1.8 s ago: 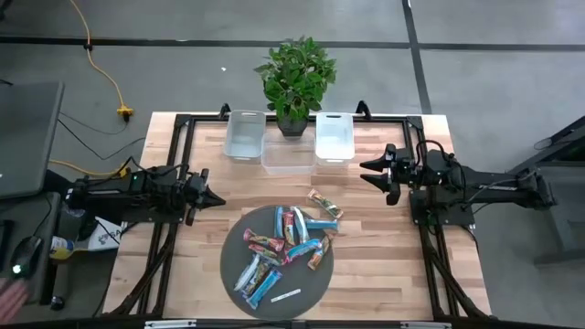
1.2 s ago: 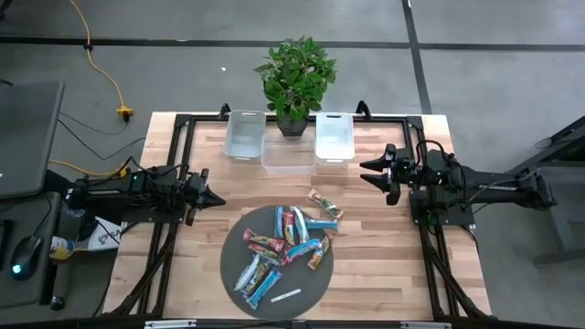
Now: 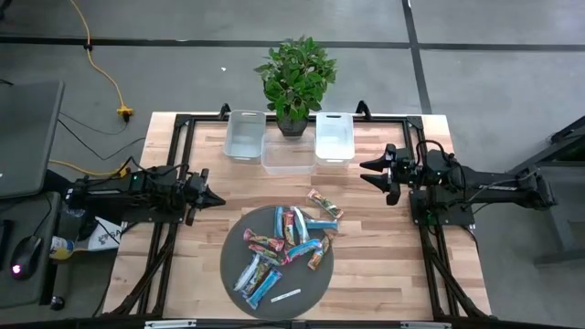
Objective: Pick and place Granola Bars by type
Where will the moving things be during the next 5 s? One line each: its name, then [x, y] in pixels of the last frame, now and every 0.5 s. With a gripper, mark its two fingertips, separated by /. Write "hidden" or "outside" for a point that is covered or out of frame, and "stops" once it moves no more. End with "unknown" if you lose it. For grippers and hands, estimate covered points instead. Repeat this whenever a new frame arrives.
robot's right gripper: [360, 175]/[360, 165] [360, 175]/[360, 165] [360, 162]/[363, 153] [358, 162]/[361, 152] [338, 160]/[343, 150] [324, 178]/[331, 170] [323, 197]/[331, 190] [321, 210]/[329, 203] [324, 204]/[334, 193] [324, 206]/[333, 194] [324, 211]/[335, 200]

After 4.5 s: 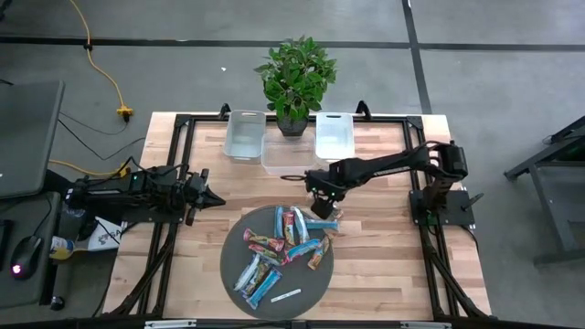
green and tan granola bar: [325, 204] [325, 204] [325, 204] [325, 204] [324, 204] [324, 204] [322, 199] [322, 188] [327, 162] [337, 145] hidden
robot's right gripper: [324, 206]/[333, 194] [324, 211]/[335, 200] [324, 213]/[333, 203] [324, 213]/[332, 205] [325, 212]/[331, 206] [326, 211]/[330, 207] [325, 207]/[328, 205] [316, 203]/[317, 201] [324, 162]/[326, 161] [340, 140]/[342, 140] [338, 148]/[340, 148]

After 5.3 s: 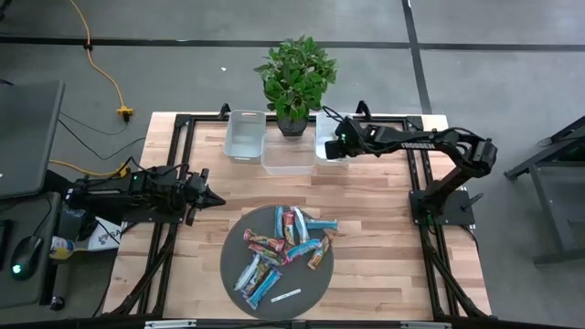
robot's right gripper: [337, 149]/[342, 149] [335, 144]/[342, 142] [326, 185]/[327, 176] [325, 220]/[324, 208] [323, 227]/[322, 213] [321, 233]/[319, 219] [321, 231]/[320, 217] [323, 228]/[323, 220] [327, 221]/[329, 215] stops

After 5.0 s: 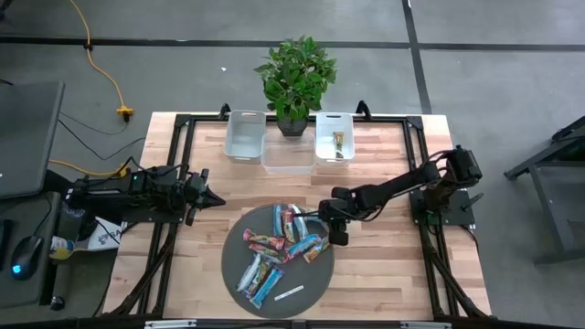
blue granola bar: [318, 221] [317, 221] [318, 221] [318, 221] [319, 220] [314, 209] [309, 185] [316, 160] [331, 142] [336, 137] [336, 139]
robot's right gripper: [328, 225]/[328, 218] [326, 224]/[326, 218] [325, 222]/[326, 219] [326, 225]/[326, 222] [326, 227]/[327, 225] [320, 214]/[320, 213] [310, 192]/[310, 191] [315, 165]/[316, 165] [329, 146]/[331, 146] [339, 133]/[341, 133] [337, 142]/[339, 142]

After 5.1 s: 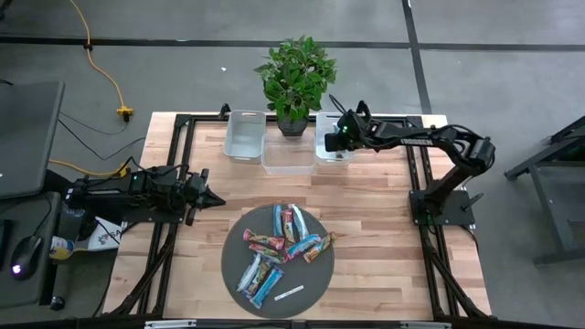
blue granola bar: [336, 140] [329, 142] [322, 144] stops
robot's right gripper: [336, 143]/[338, 143] [333, 146]/[339, 145] [333, 136]/[340, 134] [328, 150]/[332, 145] [330, 201]/[327, 192] [331, 234]/[326, 225] [333, 246]/[326, 234] [328, 245]/[321, 232] [332, 246]/[326, 233] [329, 245]/[325, 236] [328, 244]/[327, 240]

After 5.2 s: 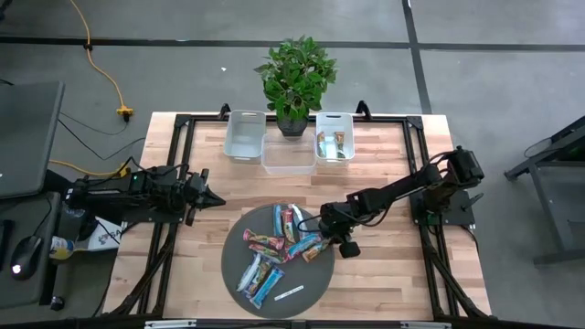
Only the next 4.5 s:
orange-brown granola bar: [318, 249] [318, 255] [306, 257] [289, 238] [273, 211] hidden hidden [334, 140] [336, 135] [333, 139]
robot's right gripper: [329, 244]/[328, 242] [330, 251]/[329, 249] [318, 255]/[317, 254] [301, 241]/[300, 240] [291, 204]/[292, 202] [341, 174]/[343, 173] [356, 166]/[358, 165] [348, 143]/[350, 143] [344, 132]/[347, 132] [342, 141]/[344, 140]

